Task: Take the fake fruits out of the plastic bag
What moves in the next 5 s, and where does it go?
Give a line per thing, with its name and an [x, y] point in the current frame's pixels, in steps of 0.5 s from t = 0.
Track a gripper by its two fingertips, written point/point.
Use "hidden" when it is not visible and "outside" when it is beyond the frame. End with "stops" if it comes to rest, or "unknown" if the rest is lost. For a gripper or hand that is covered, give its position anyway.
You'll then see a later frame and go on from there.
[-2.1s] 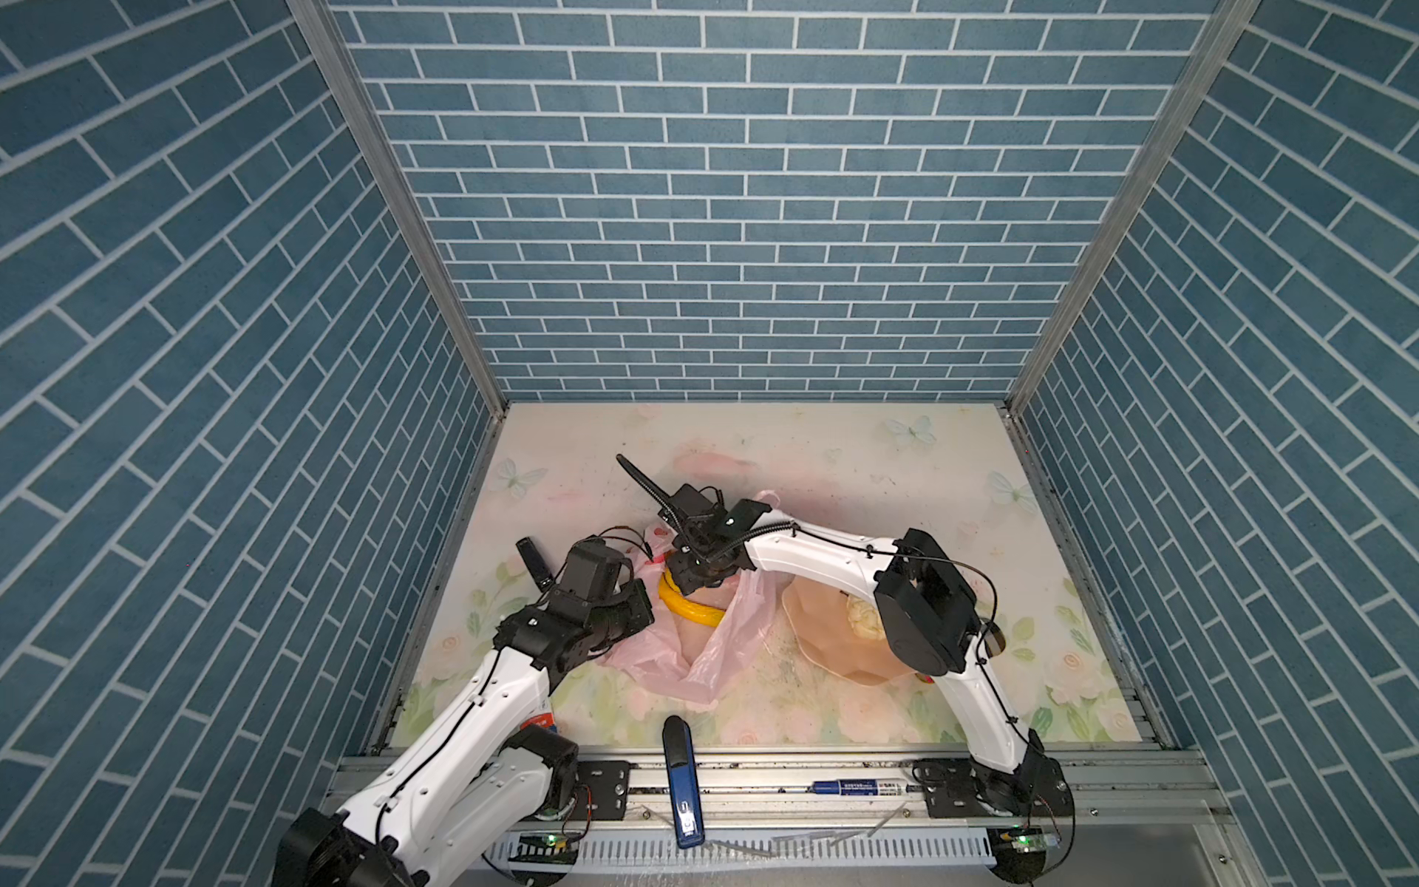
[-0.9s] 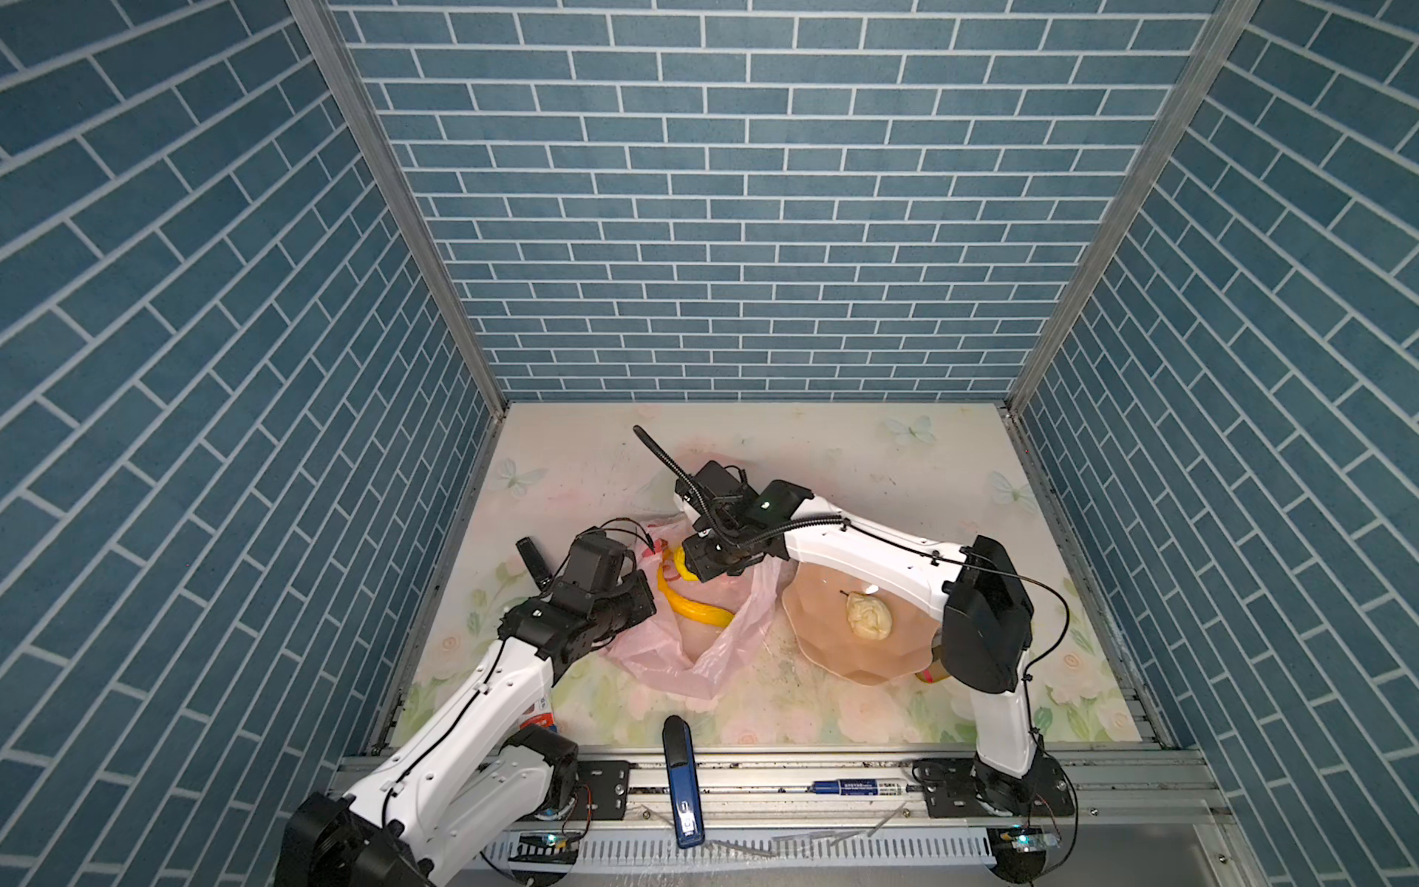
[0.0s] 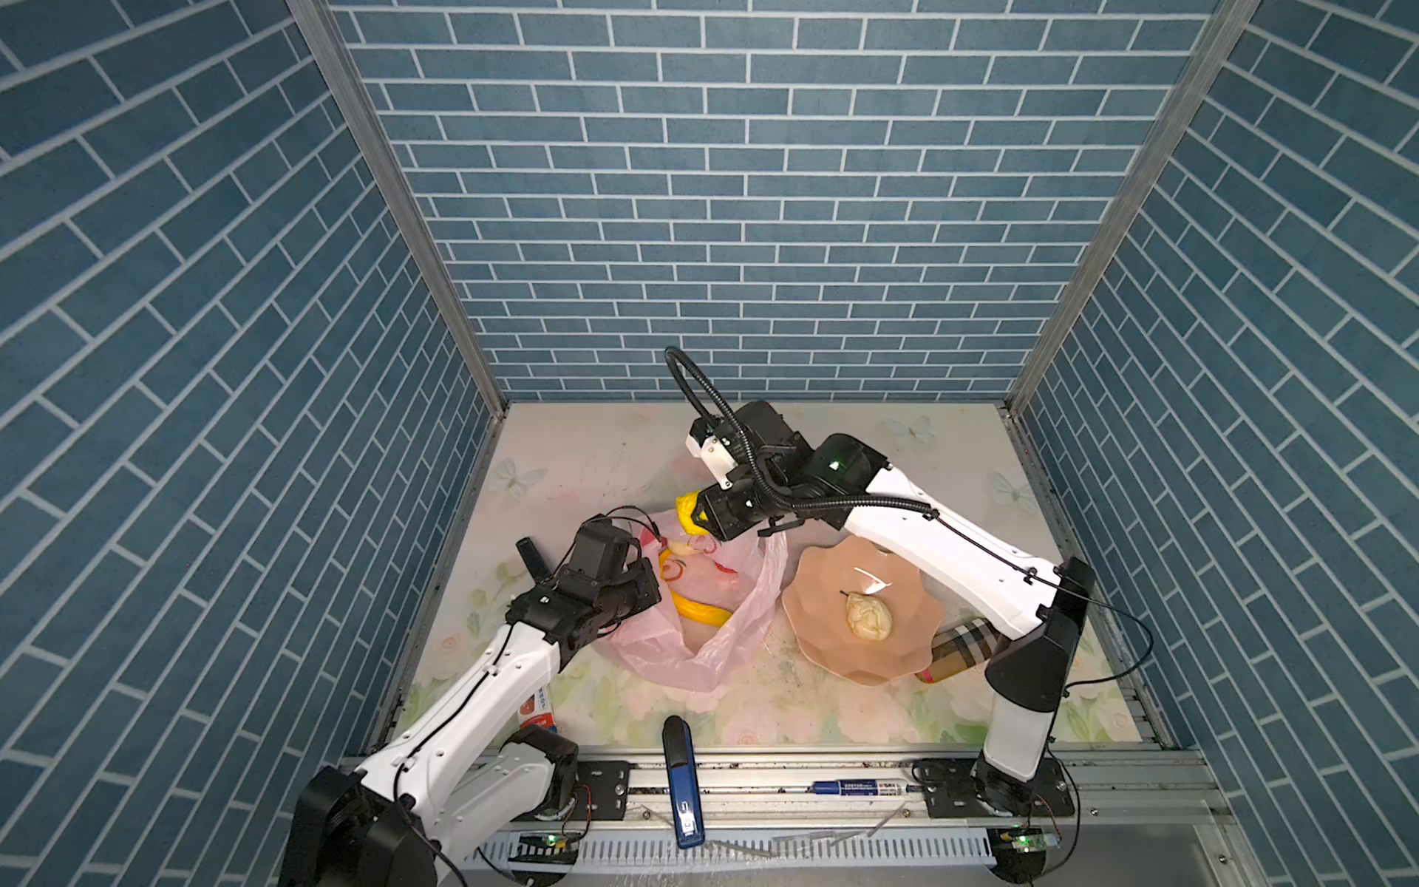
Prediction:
yellow lemon: [698, 514] [776, 455] [876, 503] [896, 564] [900, 601] [889, 608] stops
robot's left gripper: [656, 578]/[656, 578] [656, 578]/[656, 578] [658, 577]/[659, 577] [660, 577]/[660, 577] [657, 576]/[657, 576] [655, 577]/[655, 577] [654, 576]/[654, 576] [651, 578]/[651, 578] [633, 604]/[634, 604] stops
robot's right gripper: [696, 517]/[715, 506] [767, 458]/[788, 451] [867, 507]/[889, 503] [900, 584]/[923, 584] [894, 607]/[916, 607] [884, 612]/[905, 612] [876, 606]/[911, 607] [844, 535]/[877, 530] [684, 556]/[704, 542] [671, 592]/[687, 578] [673, 592]/[698, 573]

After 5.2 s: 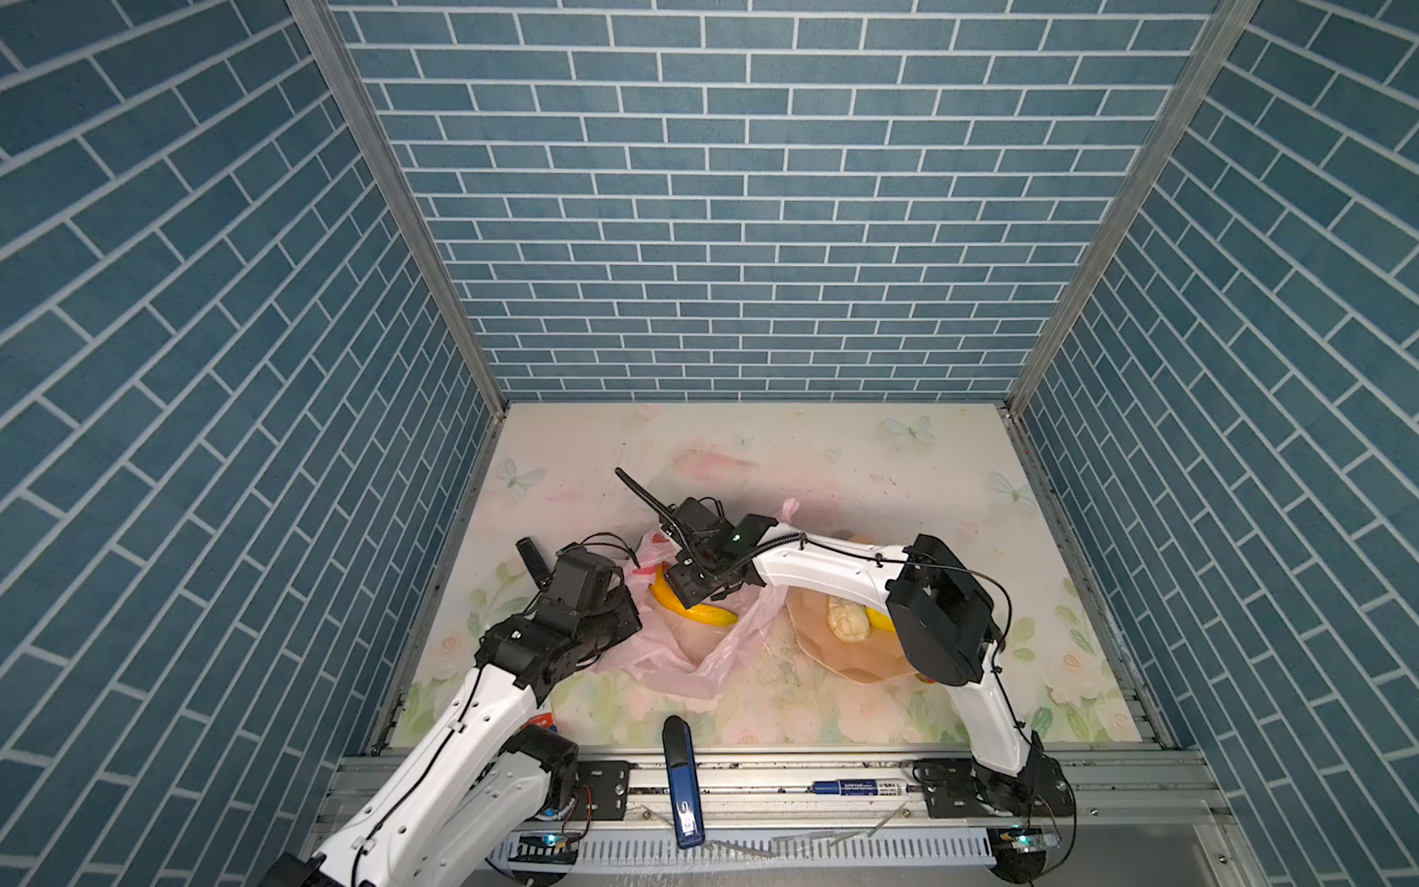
pink plastic bag: [698, 608] [698, 596] [700, 585] [701, 579] [702, 577] [704, 573] stops
round beige fruit: hidden hidden hidden hidden hidden hidden [697, 540] [749, 519] [848, 523] [851, 541] [854, 559]
robot's left gripper: [634, 608]/[634, 608] [646, 595]/[646, 595] [653, 591]/[653, 591] [654, 596]/[654, 596] [653, 596]/[653, 596] [646, 581]/[646, 581] stops
robot's right gripper: [674, 589]/[703, 570] [667, 560]/[713, 539] [662, 553]/[708, 535] [663, 540]/[703, 528] [665, 543]/[700, 533] [664, 562]/[697, 546] [678, 559]/[712, 539] [732, 525]/[769, 504] [846, 535]/[888, 524] [845, 562]/[883, 557] [839, 573]/[875, 570]

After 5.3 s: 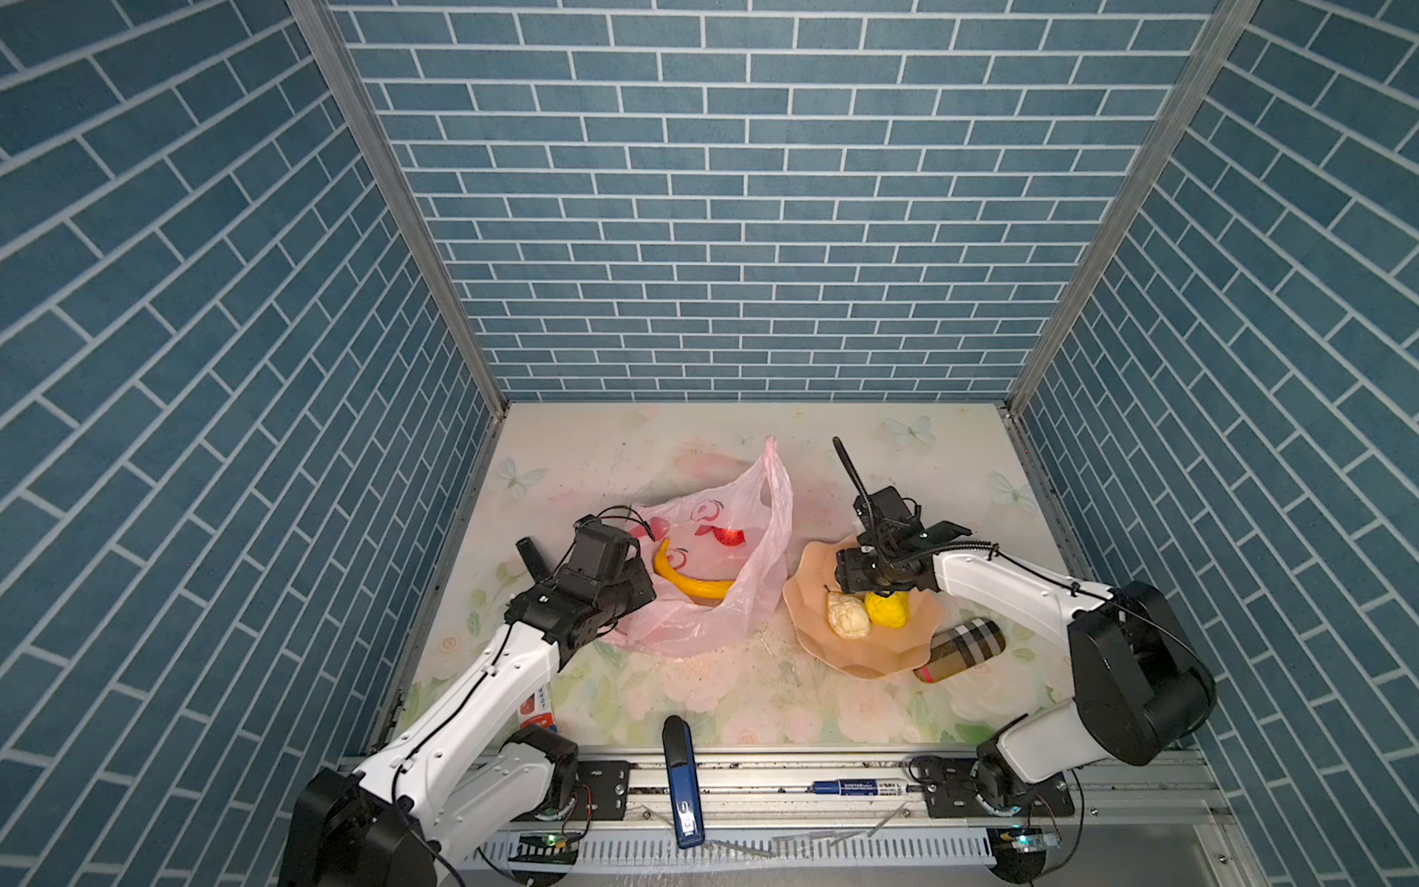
robot's left gripper: [645, 577]/[645, 577] [645, 577]/[645, 577] [645, 574]/[645, 574] [653, 574]/[653, 574] [655, 585]/[655, 584] [658, 580]/[658, 580] [659, 581]/[660, 581] [662, 582]/[662, 582] [662, 588]/[662, 588] stops
robot's right gripper: [839, 576]/[874, 573] [836, 576]/[878, 573] [850, 570]/[894, 567] [786, 505]/[822, 494] [681, 556]/[707, 543] [685, 563]/[712, 554] [700, 542]/[735, 535] [709, 542]/[750, 537] [717, 533]/[760, 529] [708, 509]/[750, 509] [709, 510]/[749, 511]

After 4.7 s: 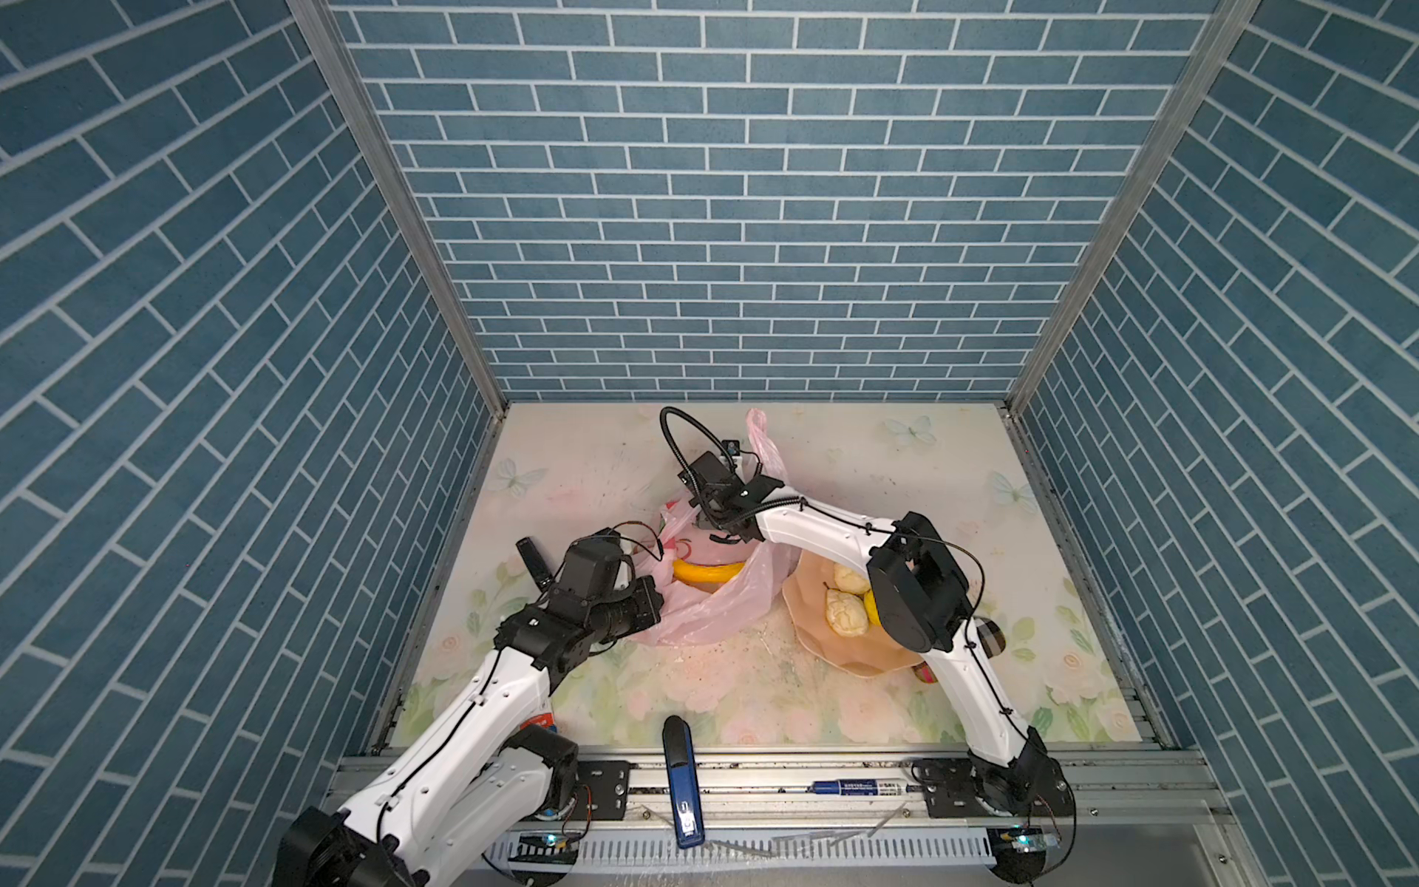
red fruit: hidden hidden hidden hidden hidden [734, 528] [791, 533] [847, 539] [832, 573] [816, 586] [816, 588]
robot's left gripper: [665, 595]/[666, 595] [667, 599]/[667, 599] [667, 598]/[667, 598] [666, 589]/[666, 589] [664, 585]/[664, 585] [662, 577]/[662, 577] [660, 569]/[660, 569] [656, 562]/[656, 562] stops
robot's right gripper: [705, 504]/[746, 505] [712, 507]/[749, 509] [713, 504]/[743, 507] [702, 517]/[731, 516] [687, 518]/[717, 514] [698, 528]/[728, 519] [748, 525]/[781, 515] [830, 537]/[865, 530] [815, 574]/[847, 566] [799, 582]/[829, 574] [796, 589]/[833, 579]

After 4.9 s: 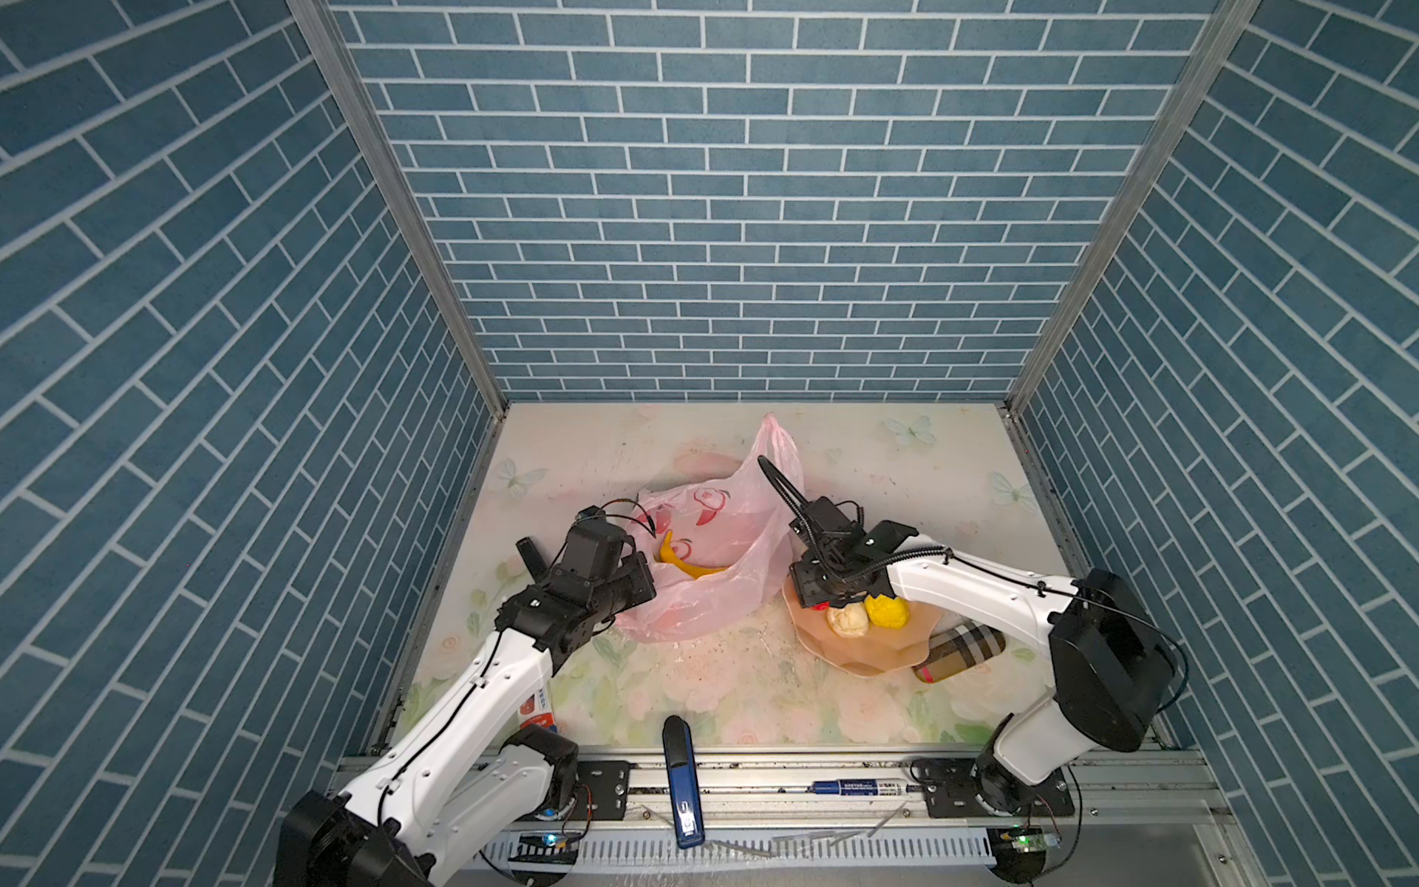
pink plastic bag: [714, 548] [712, 554] [709, 568] [706, 589] [704, 601] [703, 603] [703, 603] [702, 603] [700, 599] [698, 588] [698, 577]
yellow banana: [698, 565] [698, 568] [698, 576] [697, 591] [696, 600] [696, 601] [696, 601] [696, 600] [694, 592] [689, 577] [689, 570]
robot's left gripper: [648, 569]/[648, 569] [647, 570]/[648, 570] [644, 588]/[644, 588] [624, 613]/[624, 613] [618, 619]/[619, 619] [618, 616]/[618, 616] [621, 614]/[621, 614] [625, 611]/[625, 611] [625, 603]/[625, 603] [622, 592]/[622, 592] [619, 579]/[620, 579]
robot's right gripper: [797, 588]/[831, 578] [794, 592]/[839, 579] [795, 550]/[831, 535] [707, 592]/[726, 573] [689, 610]/[708, 593] [675, 601]/[696, 583] [668, 604]/[691, 585] [673, 601]/[688, 589] [672, 594]/[683, 584] [673, 587]/[683, 578] [677, 580]/[686, 569]

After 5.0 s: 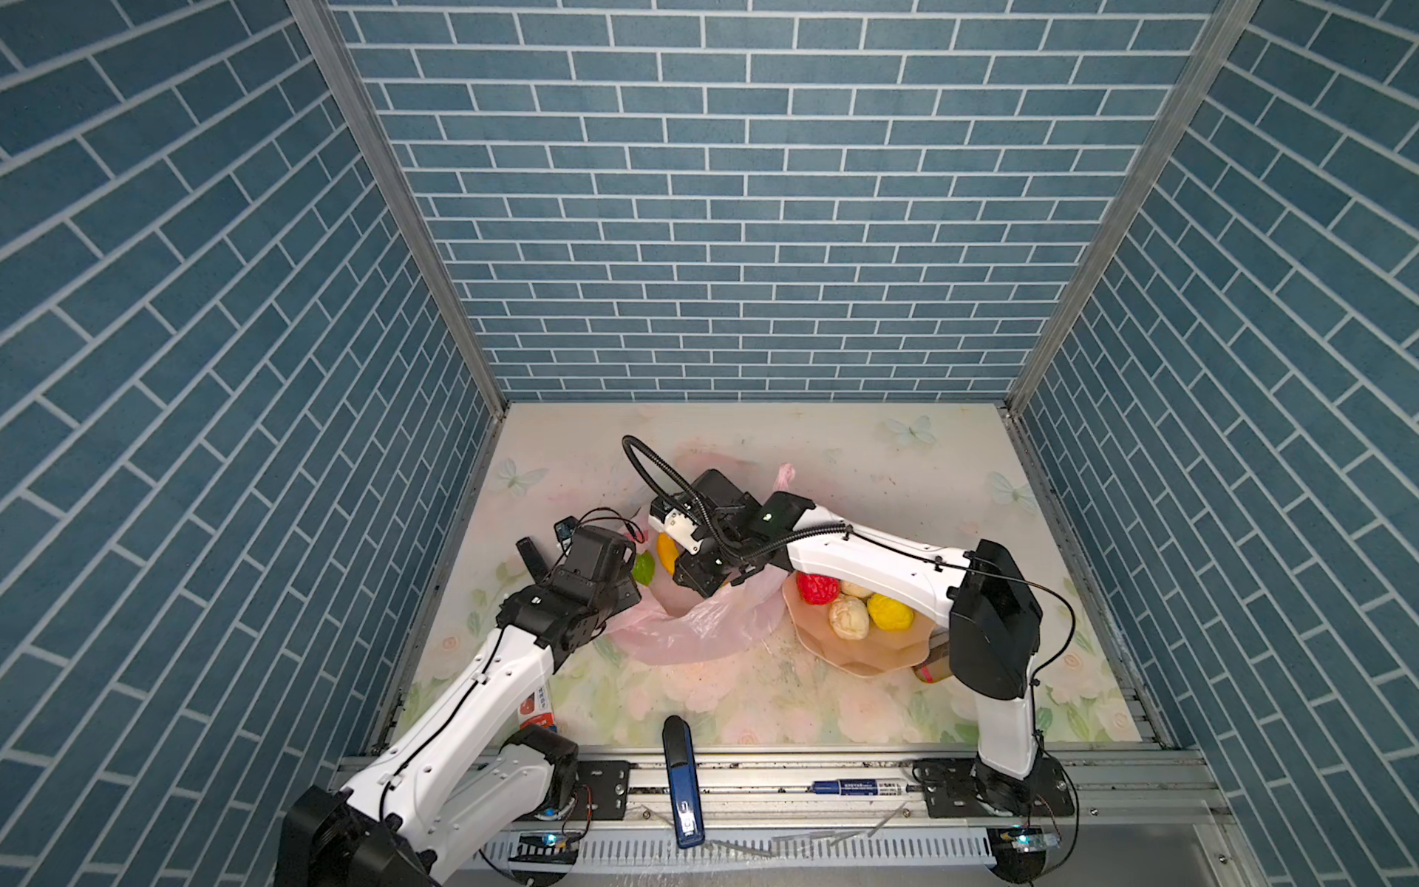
yellow banana: [689, 570] [689, 570] [687, 570] [697, 535] [709, 465] [820, 446] [861, 523] [860, 572] [866, 591] [868, 600] [869, 603]
robot's right gripper: [677, 580]/[686, 569] [675, 580]/[684, 569] [673, 583]/[681, 571] [667, 561]/[675, 548] [657, 460]/[667, 448] [800, 425]/[816, 416] [837, 533]/[850, 527] [831, 564]/[844, 558] [838, 584]/[851, 579] [843, 593]/[858, 588] [841, 596]/[864, 589]

